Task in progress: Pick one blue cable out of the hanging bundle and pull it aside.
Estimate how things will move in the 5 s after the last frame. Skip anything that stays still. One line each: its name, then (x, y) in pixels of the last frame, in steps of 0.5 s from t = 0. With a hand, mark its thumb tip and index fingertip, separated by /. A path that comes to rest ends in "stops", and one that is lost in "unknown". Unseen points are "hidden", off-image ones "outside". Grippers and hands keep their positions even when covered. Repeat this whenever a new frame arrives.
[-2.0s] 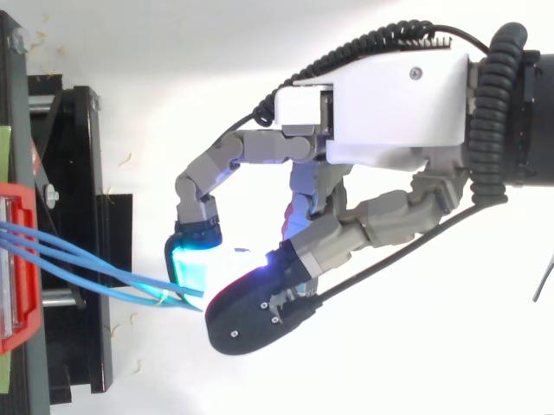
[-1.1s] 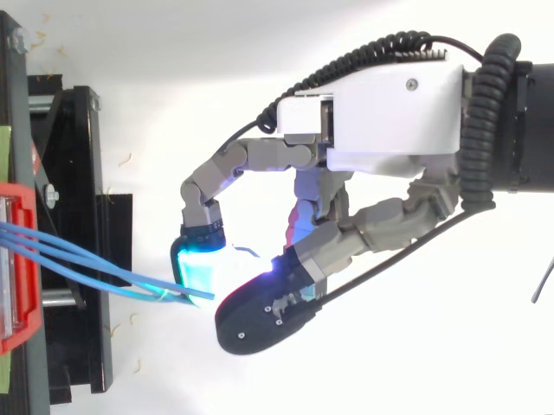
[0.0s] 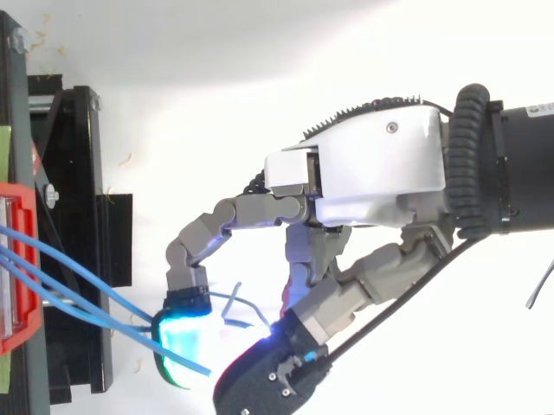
blue cable: (141, 339) (138, 326) (141, 329) (145, 342) (144, 344) (141, 345) (143, 336) (144, 327) (145, 318) (147, 322) (148, 329)
blue cable: (130, 306) (128, 294) (128, 296) (130, 297) (130, 290) (127, 288) (128, 280) (129, 272) (130, 264) stops
blue cable: (132, 329) (130, 316) (130, 318) (135, 322) (134, 316) (130, 311) (132, 301) (134, 291) (135, 282) (135, 285) (135, 288)
five-fingered robot hand: (217, 407)/(188, 381) (209, 390)/(192, 370) (218, 408)/(188, 372) (230, 412)/(191, 386) (224, 411)/(190, 384) (219, 407)/(187, 381) (221, 395)/(193, 374) (224, 384)/(199, 367) (226, 373)/(204, 360) (232, 386)/(209, 366) (234, 396)/(212, 375)

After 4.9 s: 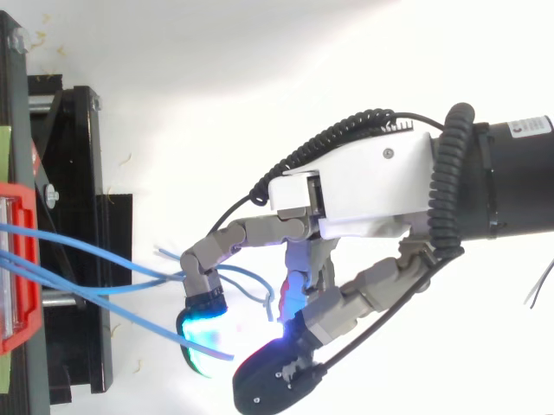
blue cable: (149, 326) (147, 337) (145, 339) (145, 345) (145, 350) (143, 355) (141, 365) (142, 369) (146, 362) (151, 355) (149, 350)
blue cable: (132, 266) (126, 255) (113, 203) (116, 198) (115, 198) (114, 196) (114, 194) (112, 190) (112, 187) stops
blue cable: (135, 287) (133, 284) (127, 255) (130, 260) (129, 260) (128, 258) (126, 251) (124, 240) (124, 238) stops
five-fingered robot hand: (236, 397)/(212, 371) (226, 393)/(211, 388) (224, 398)/(214, 397) (237, 413)/(213, 405) (235, 413)/(208, 412) (239, 413)/(206, 413) (256, 413)/(199, 413) (239, 409)/(191, 413) (225, 393)/(187, 412) (212, 377)/(183, 410) (223, 385)/(182, 406)

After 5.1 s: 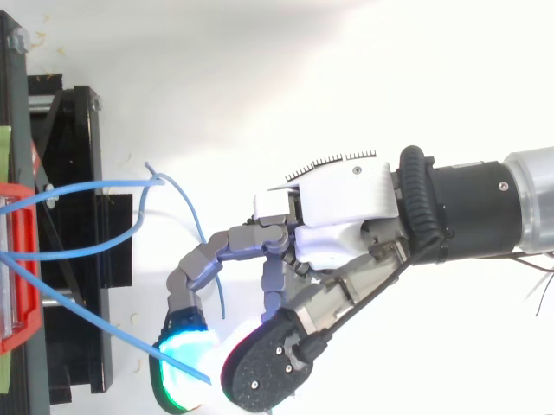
blue cable: (149, 349) (147, 354) (154, 358) (166, 365) (178, 373) (180, 374) (206, 354) (206, 359) (166, 334) (155, 312) (150, 302)
five-fingered robot hand: (226, 388)/(182, 405) (234, 413)/(180, 409) (213, 385)/(179, 409) (210, 365)/(181, 409) (207, 345)/(182, 410) (210, 342)/(183, 410) (204, 323)/(183, 410) (205, 327)/(177, 411) (211, 368)/(175, 401) (192, 339)/(161, 363) (185, 334)/(154, 343)

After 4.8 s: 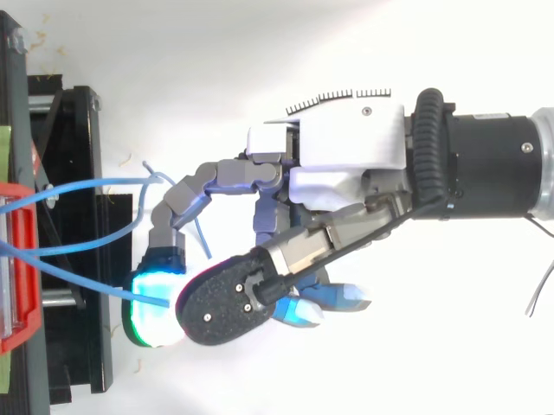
blue cable: (149, 299) (151, 306) (151, 310) (149, 311) (153, 303) (158, 293) (156, 291) (158, 292) (160, 294) (161, 296) (162, 299)
blue cable: (110, 181) (110, 181) (110, 181) (110, 181) (108, 175) (106, 170) stops
five-fingered robot hand: (181, 321)/(153, 341) (191, 354)/(156, 347) (196, 366)/(161, 352) (194, 362)/(162, 353) (212, 359)/(180, 341) (225, 349)/(197, 331) (224, 338)/(202, 328) (228, 339)/(204, 329) (236, 350)/(211, 334) (241, 354)/(215, 336) (244, 364)/(220, 340)

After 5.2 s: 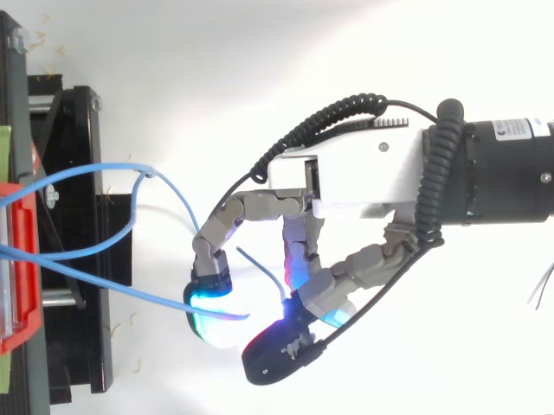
blue cable: (163, 301) (161, 304) (160, 306) (157, 313) (147, 320) (122, 324) stops
five-fingered robot hand: (245, 367)/(222, 342) (233, 364)/(216, 342) (221, 361)/(210, 341) (216, 368)/(204, 348) (211, 379)/(192, 358) (201, 391)/(163, 374) stops

